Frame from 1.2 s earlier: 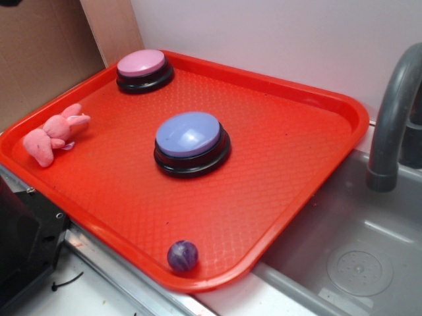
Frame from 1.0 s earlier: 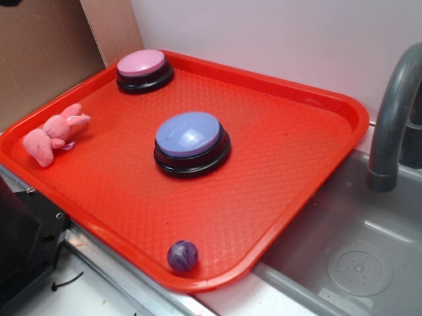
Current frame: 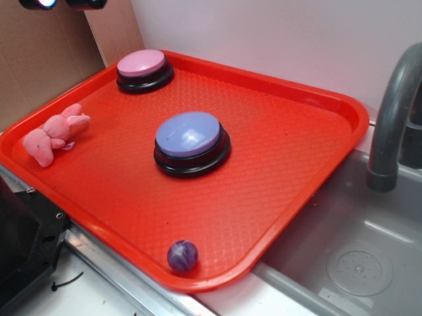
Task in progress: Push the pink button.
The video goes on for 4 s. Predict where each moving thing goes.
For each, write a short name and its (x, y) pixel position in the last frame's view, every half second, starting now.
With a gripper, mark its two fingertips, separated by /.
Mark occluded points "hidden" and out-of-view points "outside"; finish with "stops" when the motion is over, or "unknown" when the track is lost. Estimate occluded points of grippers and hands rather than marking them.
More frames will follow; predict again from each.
robot's right gripper: (55, 7)/(96, 5) (81, 9)/(118, 6) (98, 19)/(138, 16) (106, 43)/(144, 40) (116, 59)/(151, 60) (123, 62)/(156, 66) (125, 57)/(158, 62) (120, 36)/(155, 41) (112, 20)/(148, 25)

